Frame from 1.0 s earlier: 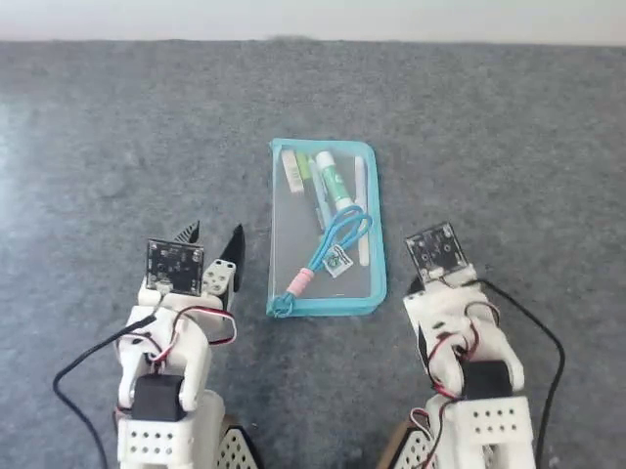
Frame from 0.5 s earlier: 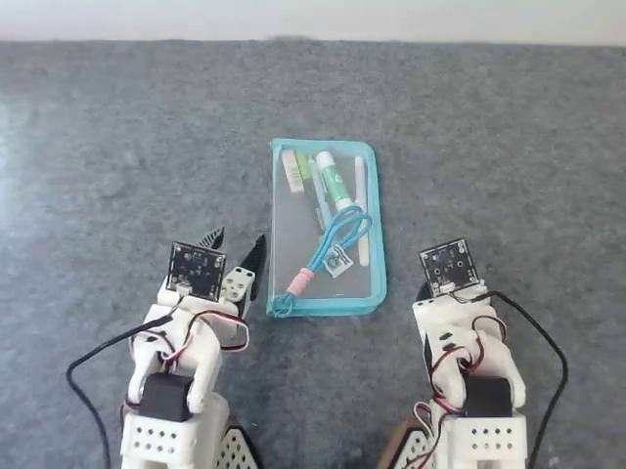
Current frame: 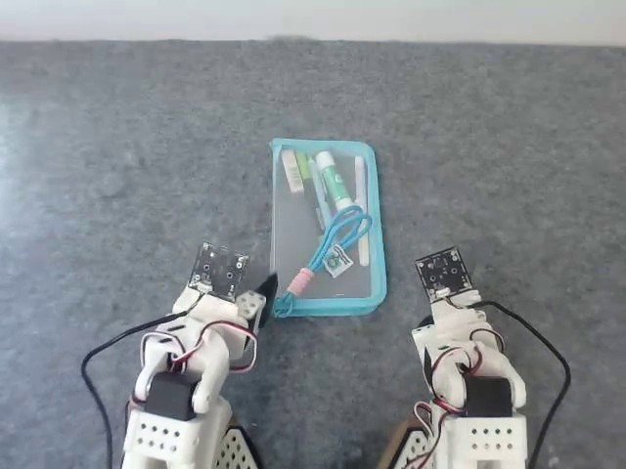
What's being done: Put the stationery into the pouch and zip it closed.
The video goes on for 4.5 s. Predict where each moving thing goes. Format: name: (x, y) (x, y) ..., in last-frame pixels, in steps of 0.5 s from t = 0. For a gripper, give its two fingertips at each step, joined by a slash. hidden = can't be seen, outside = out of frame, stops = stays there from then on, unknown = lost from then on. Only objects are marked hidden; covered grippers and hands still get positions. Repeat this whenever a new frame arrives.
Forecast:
left gripper: (236, 264)/(276, 272) (236, 280)/(275, 289) (236, 296)/(274, 307) stops

